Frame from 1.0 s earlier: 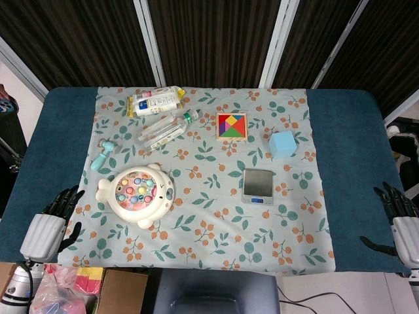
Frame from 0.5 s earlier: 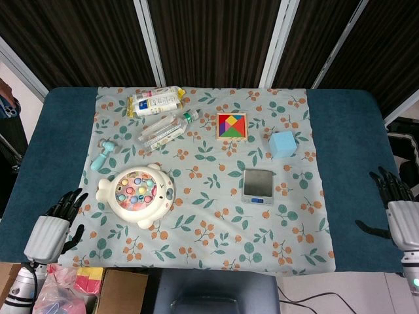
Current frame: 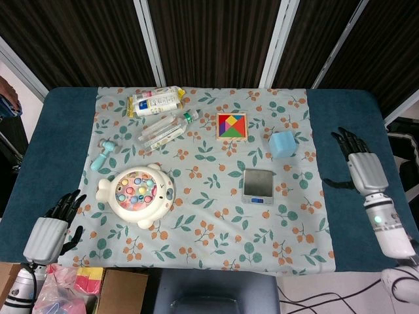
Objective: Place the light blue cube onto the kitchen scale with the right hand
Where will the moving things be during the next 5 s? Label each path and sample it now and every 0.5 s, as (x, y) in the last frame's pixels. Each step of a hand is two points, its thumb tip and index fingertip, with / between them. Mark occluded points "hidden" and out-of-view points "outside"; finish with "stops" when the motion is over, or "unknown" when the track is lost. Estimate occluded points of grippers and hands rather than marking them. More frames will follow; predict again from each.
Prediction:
light blue cube: (282, 145) (282, 145) (282, 145) (282, 145) (281, 146) (283, 145) (280, 147) (267, 159) (269, 176) (260, 181) (261, 181)
left robot hand: (81, 227)/(86, 195) (77, 226)/(81, 195) (73, 224)/(77, 194) (70, 222)/(73, 193) (68, 222)/(71, 193) (68, 222)/(71, 194) (71, 224)/(74, 195) (75, 226)/(80, 196) (72, 226)/(77, 196) stops
right robot hand: (323, 180)/(332, 133) (301, 162)/(306, 119) (292, 158)/(297, 118) (281, 158)/(285, 121) (276, 160)/(279, 129) (277, 157)/(281, 133) (275, 159)/(278, 134) (264, 173)/(264, 146) (267, 190)/(264, 163) (259, 193)/(255, 167) (260, 193)/(255, 167)

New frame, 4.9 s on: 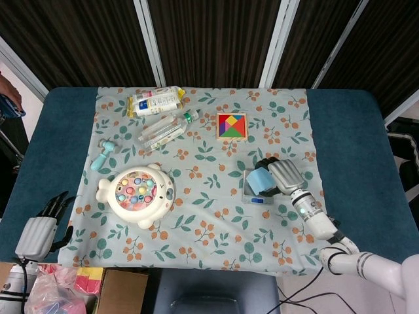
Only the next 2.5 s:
left robot hand: (71, 226)/(75, 197) (72, 227)/(76, 198) (73, 227)/(77, 198) (74, 227)/(78, 197) (77, 226)/(81, 196) (79, 225)/(84, 196)
right robot hand: (260, 193)/(255, 167) (261, 195)/(254, 163) (270, 197)/(262, 156) (302, 206)/(297, 161) (340, 221)/(348, 174) (354, 228)/(368, 182)

